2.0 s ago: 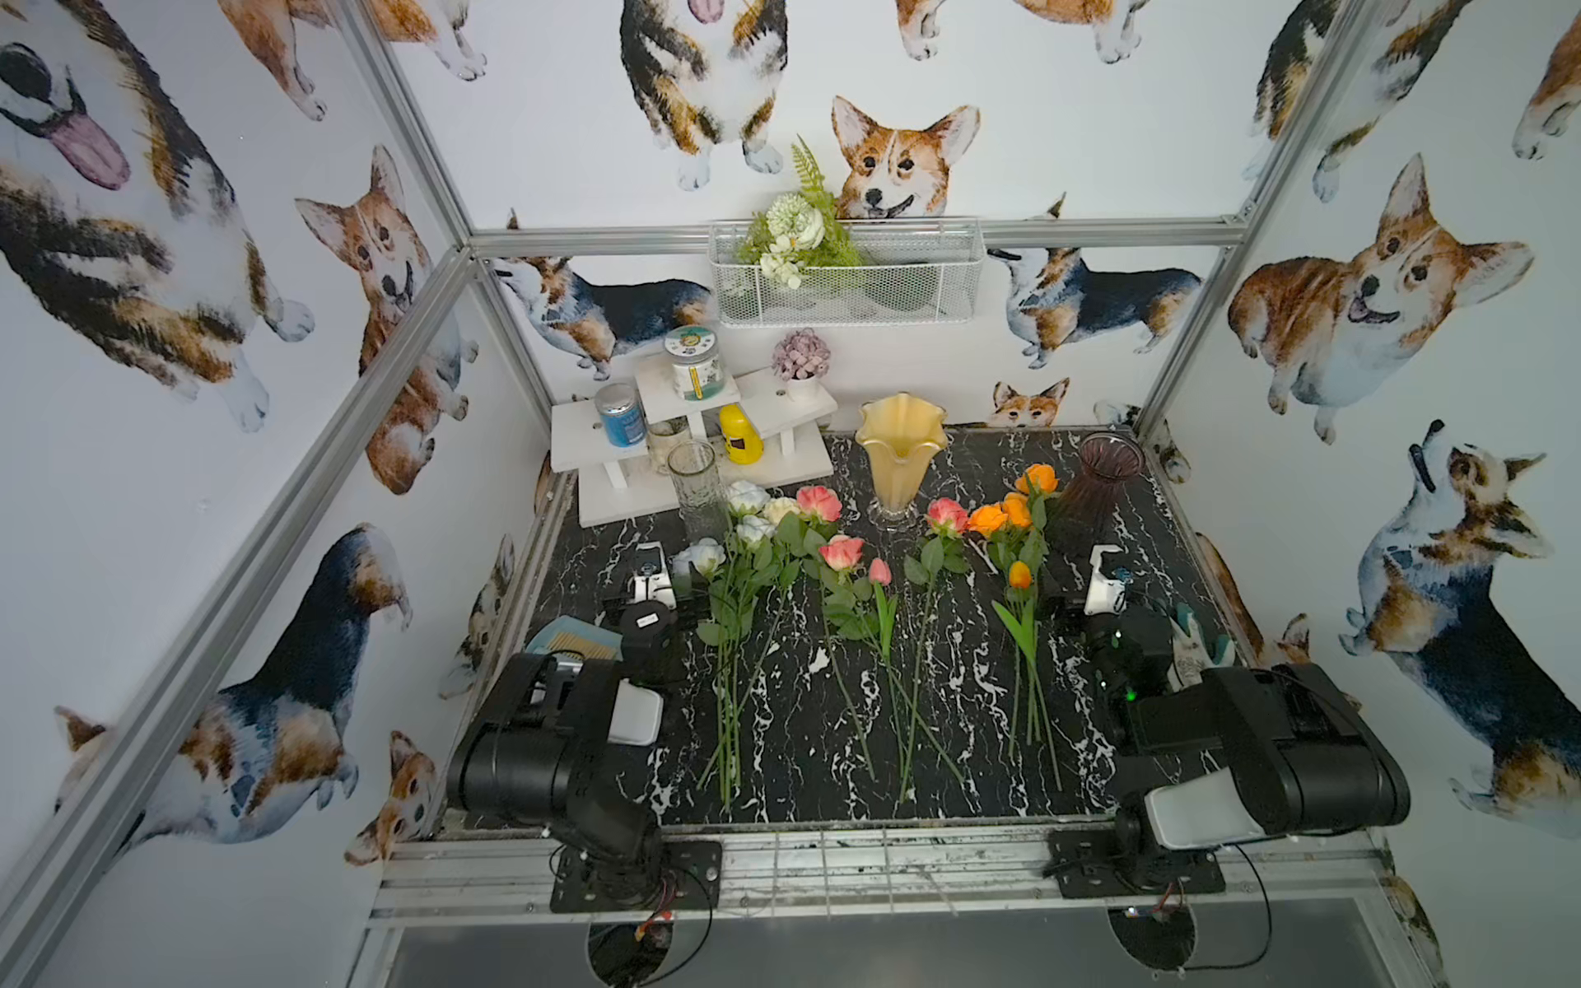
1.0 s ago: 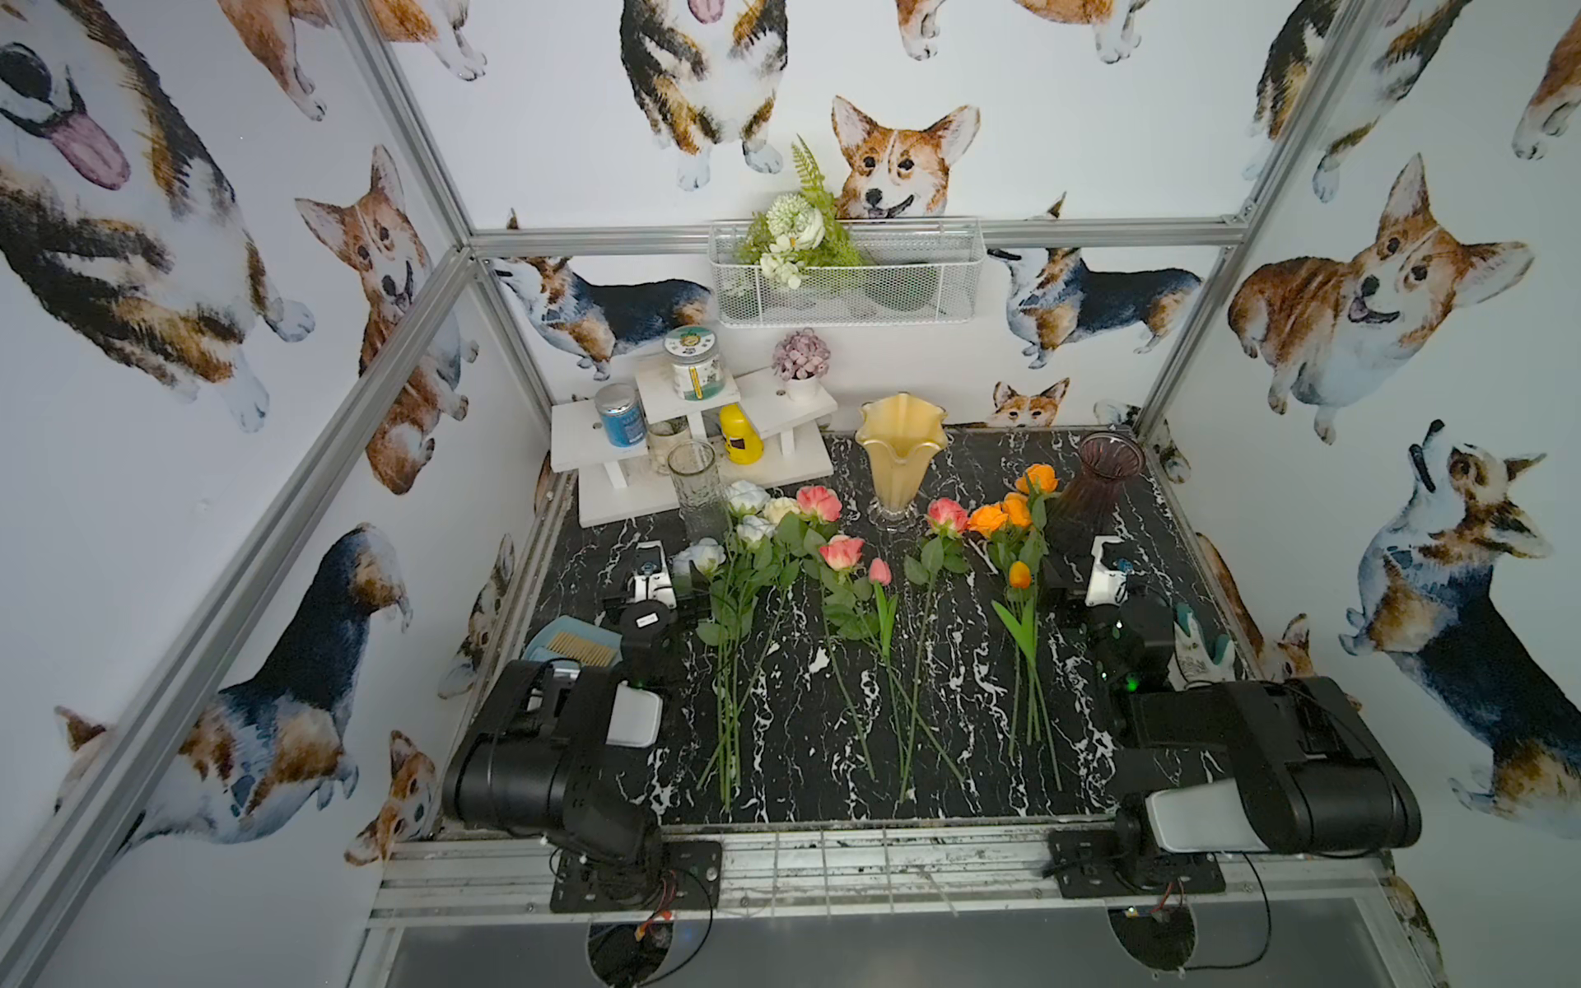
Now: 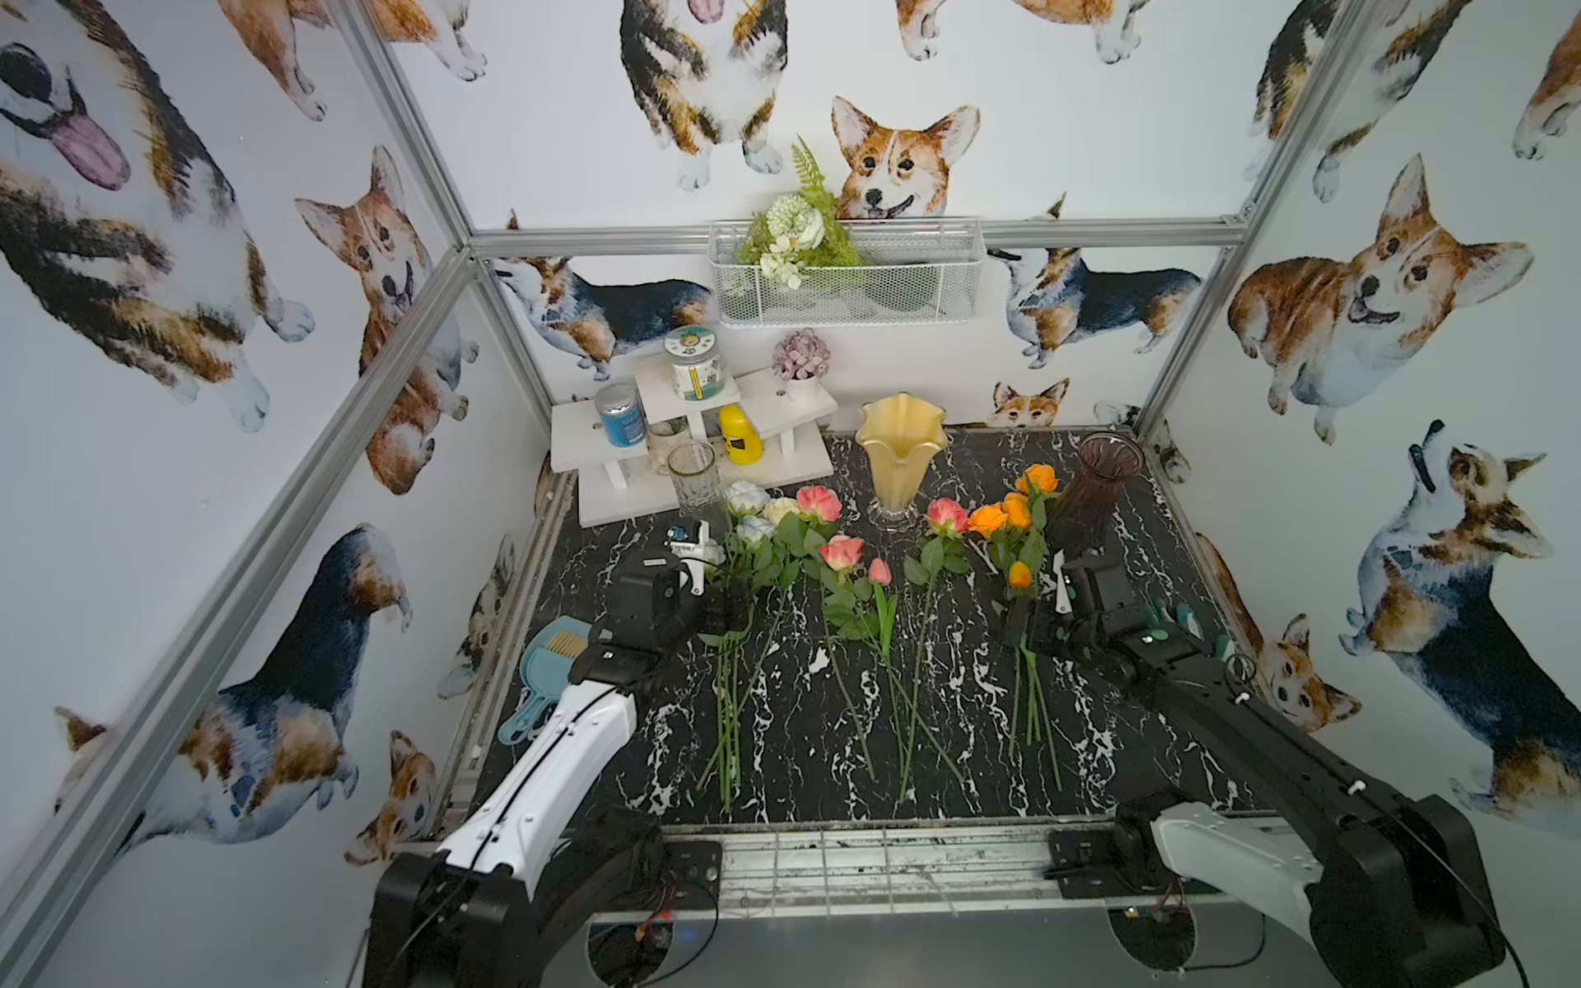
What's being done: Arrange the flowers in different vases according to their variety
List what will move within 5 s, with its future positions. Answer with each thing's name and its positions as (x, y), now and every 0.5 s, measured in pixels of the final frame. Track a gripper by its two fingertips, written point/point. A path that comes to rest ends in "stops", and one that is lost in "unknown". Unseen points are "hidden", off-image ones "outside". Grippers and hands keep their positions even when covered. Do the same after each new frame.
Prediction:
orange tulip: (1025, 637) (1025, 637) (1025, 637) (1025, 635) (1037, 632) (1061, 514) (1096, 402) (1178, 311) (1145, 324) (1119, 358) hidden
right gripper: (1015, 635)/(1045, 622) (1025, 687)/(1055, 677) (1025, 697)/(1055, 689) (1030, 689)/(1040, 687) (1020, 682)/(1028, 682) (1035, 604)/(1043, 605) (1058, 522)/(1066, 524) (1112, 425)/(1119, 427) (1099, 423)/(1107, 425) (1082, 429)/(1111, 434) (1068, 450)/(1105, 454)

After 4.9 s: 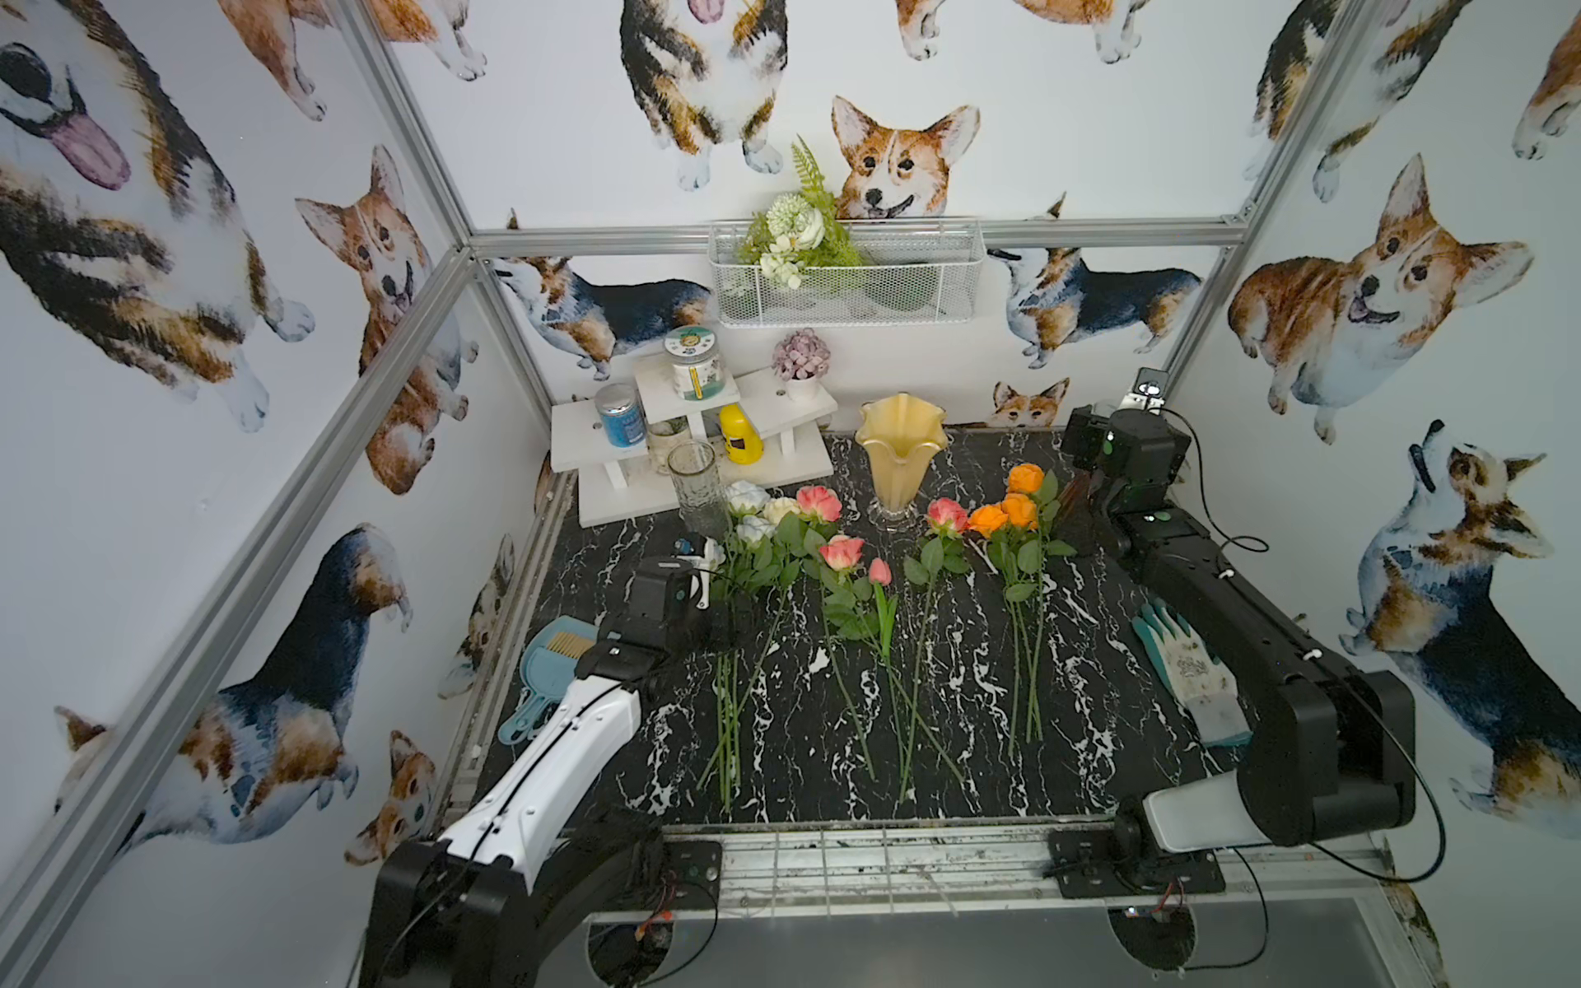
bluish white rose: (739, 566) (739, 566) (739, 566) (739, 566) (736, 564) (725, 553) (702, 529) (679, 504) (681, 427) (651, 292) (662, 217)
left gripper: (719, 615)/(739, 635) (707, 635)/(736, 647) (701, 647)/(734, 655) (705, 647)/(734, 651) (713, 642)/(730, 645) (715, 643)/(722, 645) (704, 656)/(711, 657) (693, 669)/(701, 669) (682, 615)/(689, 615) (652, 498)/(659, 498) (663, 417)/(670, 417)
right gripper: (1072, 437)/(1109, 442) (1052, 499)/(1087, 501) (1035, 529)/(1067, 531) (1039, 536)/(1071, 538) (1040, 540)/(1072, 542) (1040, 544)/(1072, 547) (1041, 552)/(1073, 555) (1042, 560)/(1074, 562) stops

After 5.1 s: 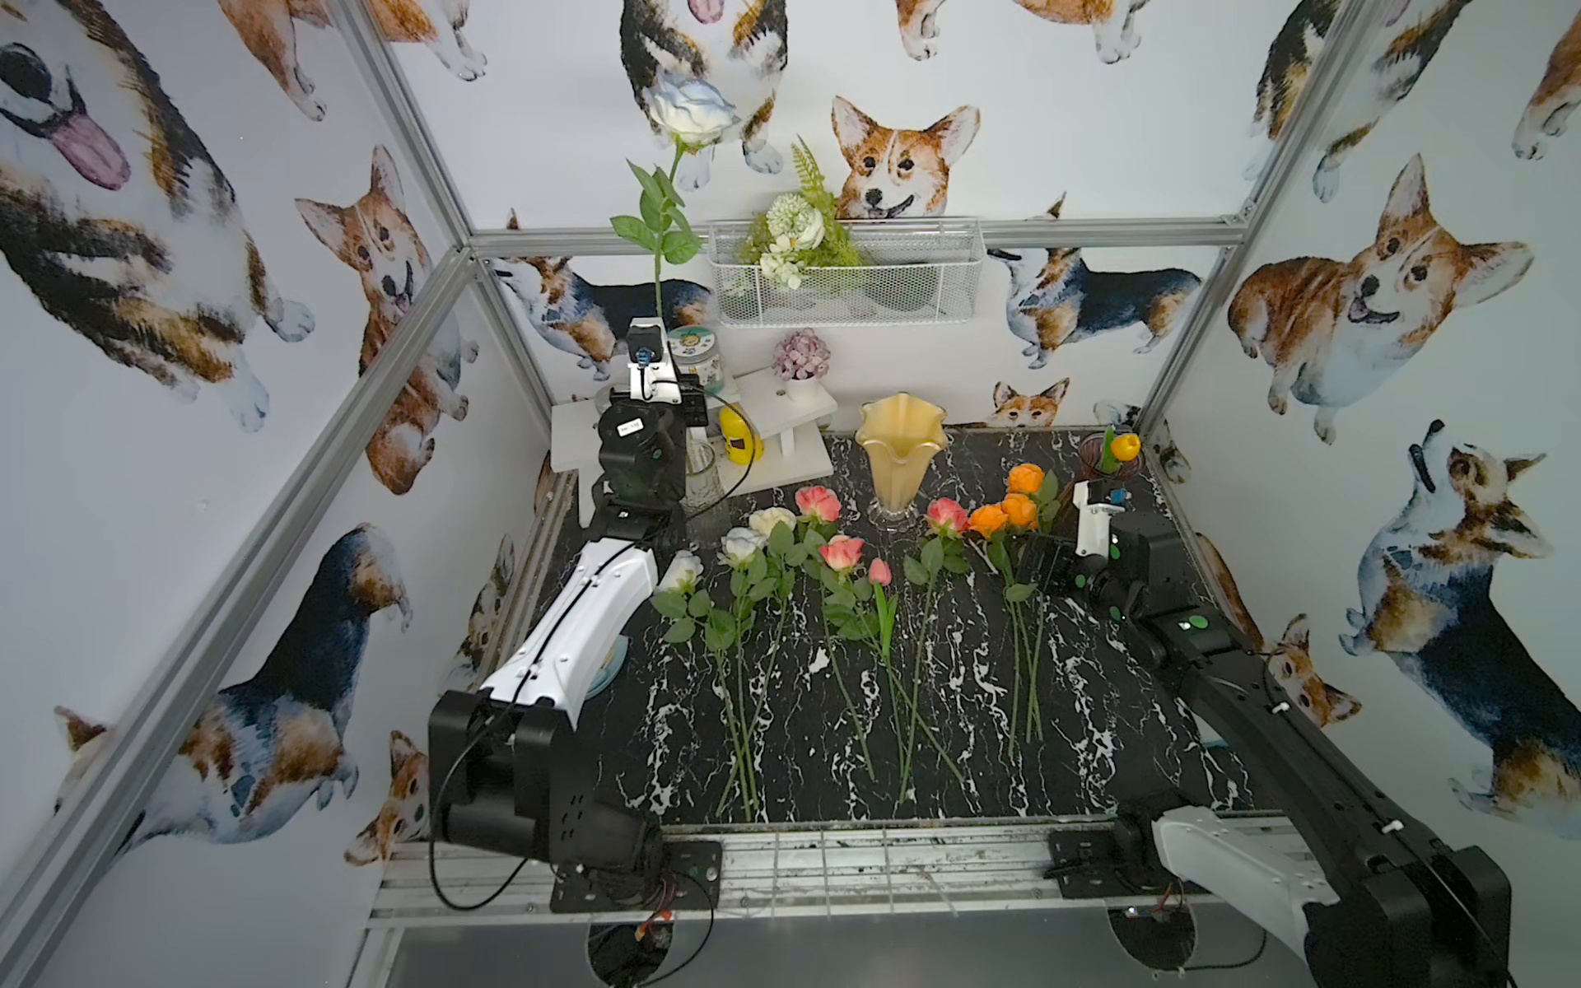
bluish white rose: (667, 205) (686, 261) (711, 317) (748, 358) stops
pink rose: (934, 571) (934, 571) (934, 571) (934, 571) (934, 571) (934, 571) (934, 571) (931, 571) (945, 535) (990, 448) (1047, 316)
left gripper: (667, 403)/(674, 403) (679, 411)/(687, 411) (689, 425)/(703, 425) (693, 470)/(729, 472) (707, 528)/(741, 536) (712, 549)/(742, 561) (716, 570)/(743, 585) (719, 584)/(744, 601) (719, 589)/(743, 607) (719, 599)/(742, 617) (719, 608)/(741, 625)
right gripper: (1045, 568)/(1077, 571) (1044, 569)/(1076, 572) (1039, 573)/(1071, 575) (1008, 590)/(1039, 591) (937, 628)/(964, 623) (926, 632)/(952, 626) (915, 635)/(941, 628) (915, 635)/(933, 631) (937, 613)/(944, 614) (969, 565)/(976, 567) (1003, 477)/(1010, 479)

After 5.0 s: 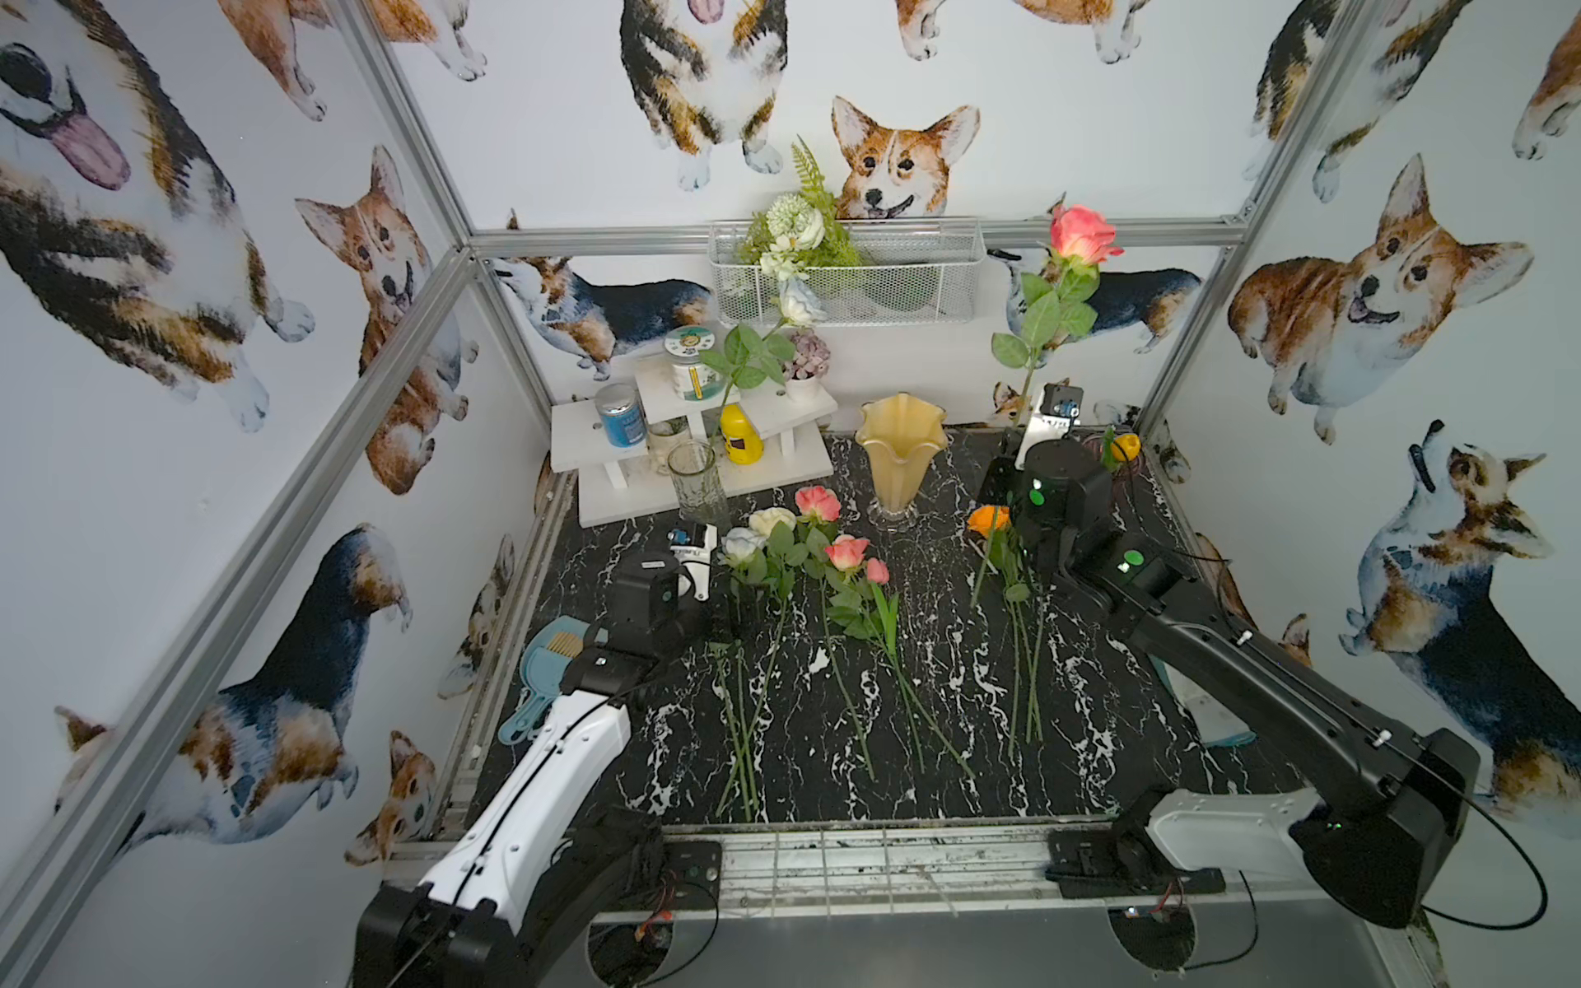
pink rose: (1047, 316) (1034, 178) (993, 177) (967, 250) (978, 301) (1001, 311) stops
right gripper: (1003, 477)/(1010, 479) (971, 364)/(978, 366) (934, 344)/(946, 347) (915, 376)/(938, 382) (914, 417)/(951, 425) (969, 503)/(1002, 506) (1013, 567)/(1043, 568) (1029, 603)/(1058, 603) stops

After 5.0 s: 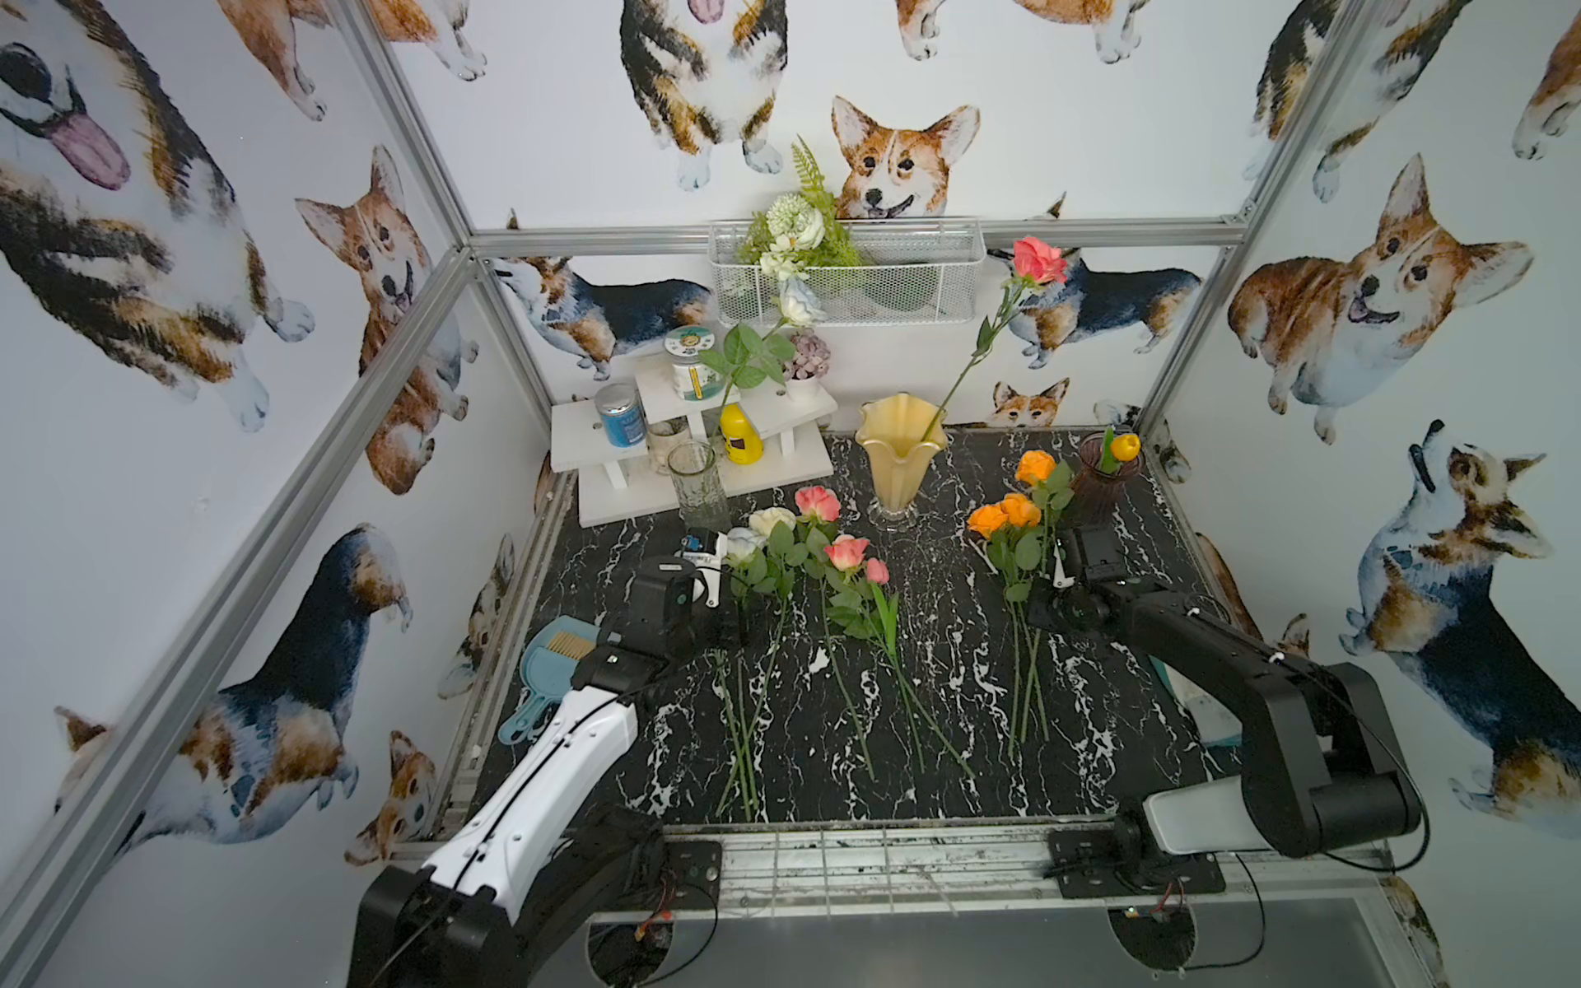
orange rose: (1043, 524) (1067, 431) (1153, 276) (1253, 172) (1275, 171) (1277, 186) (1236, 248) (1190, 323) (1173, 329) stops
left gripper: (724, 613)/(746, 630) (724, 613)/(746, 630) (724, 613)/(746, 630) (724, 613)/(746, 630) (724, 613)/(746, 630) (724, 613)/(746, 630) (724, 613)/(746, 630) (717, 621)/(742, 634) (708, 646)/(737, 652) (704, 675)/(736, 676) (706, 685)/(736, 683)
right gripper: (1040, 605)/(1047, 605) (1053, 560)/(1060, 562) (1101, 474)/(1109, 476) (1161, 411)/(1168, 413) (1165, 402)/(1173, 404) (1148, 398)/(1156, 401) (1131, 417)/(1139, 419) (1110, 435)/(1136, 444) (1092, 480)/(1124, 488) (1070, 540)/(1104, 545) (1069, 563)/(1104, 568)

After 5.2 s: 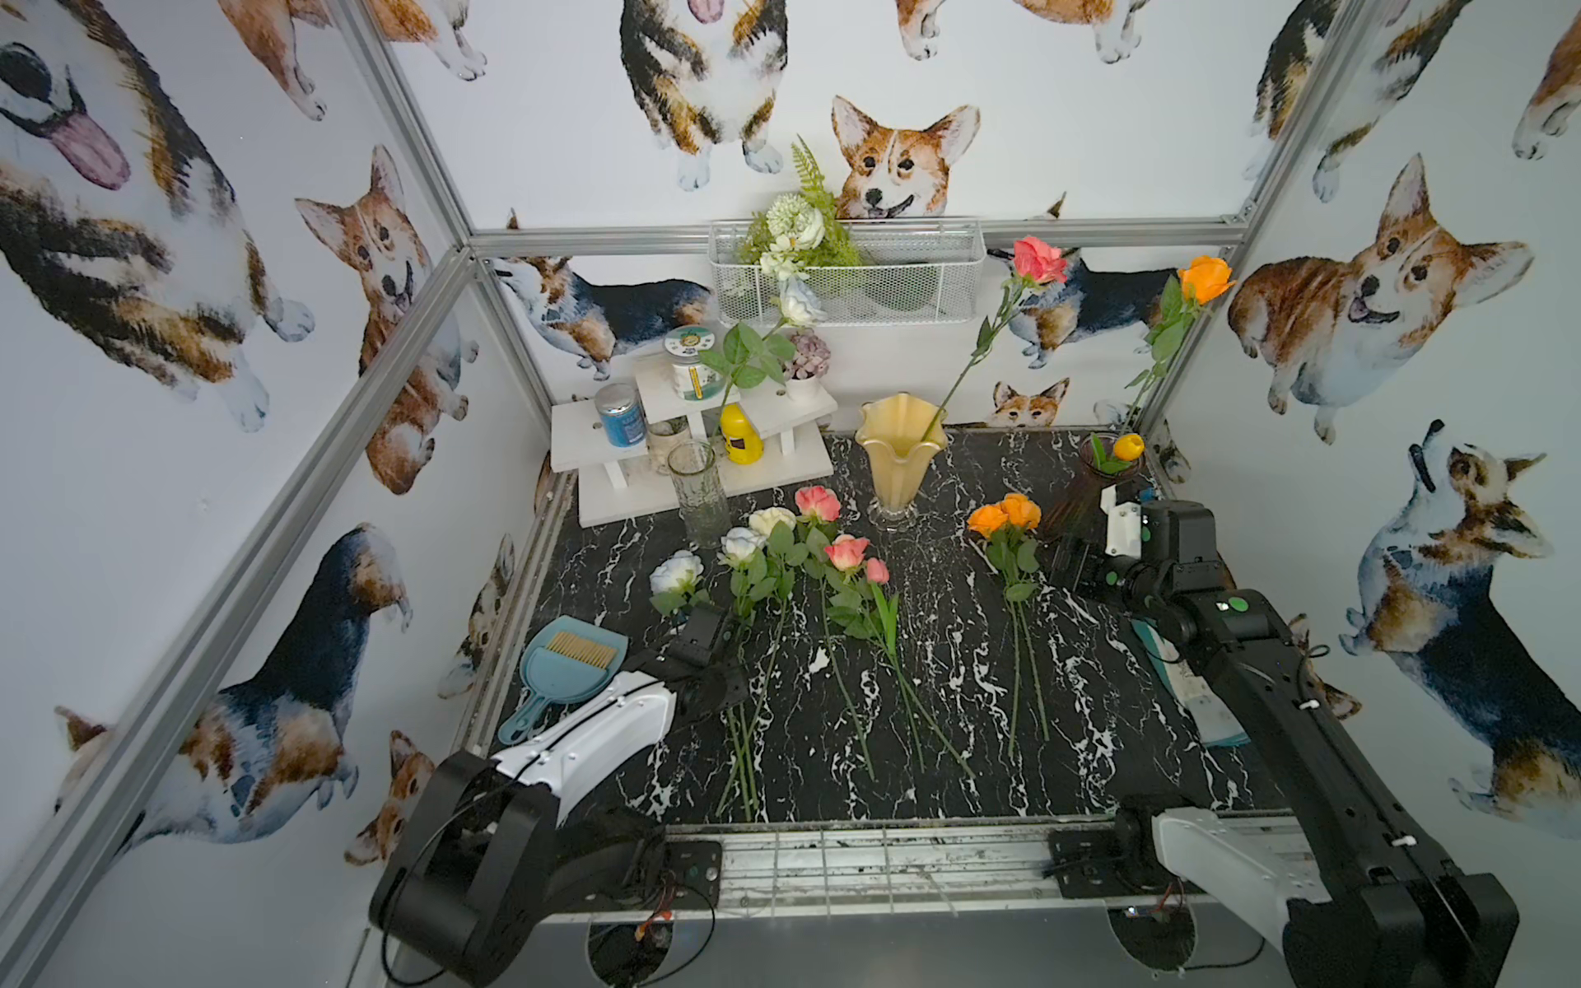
bluish white rose: (699, 627) (699, 627) (691, 620) (657, 581) (616, 474) (619, 377) (622, 279) (635, 279) (654, 362) (657, 381) (657, 382)
left gripper: (707, 687)/(736, 684) (717, 679)/(729, 679) (716, 674)/(723, 674) (698, 659)/(705, 659) (672, 591)/(680, 591) (674, 505)/(682, 505) (676, 420)/(684, 420) (683, 410)/(690, 410) (678, 438)/(710, 432) (679, 480)/(716, 476) (682, 524)/(719, 525)
right gripper: (1070, 568)/(1104, 573) (1067, 574)/(1102, 579) (1064, 582)/(1099, 587) (1059, 590)/(1093, 595) (1045, 601)/(1080, 604) (1049, 608)/(1083, 611) (1052, 614)/(1086, 619) (1052, 615)/(1087, 620) (1046, 615)/(1081, 620) (1032, 620)/(1065, 623) (1017, 627)/(1048, 627)

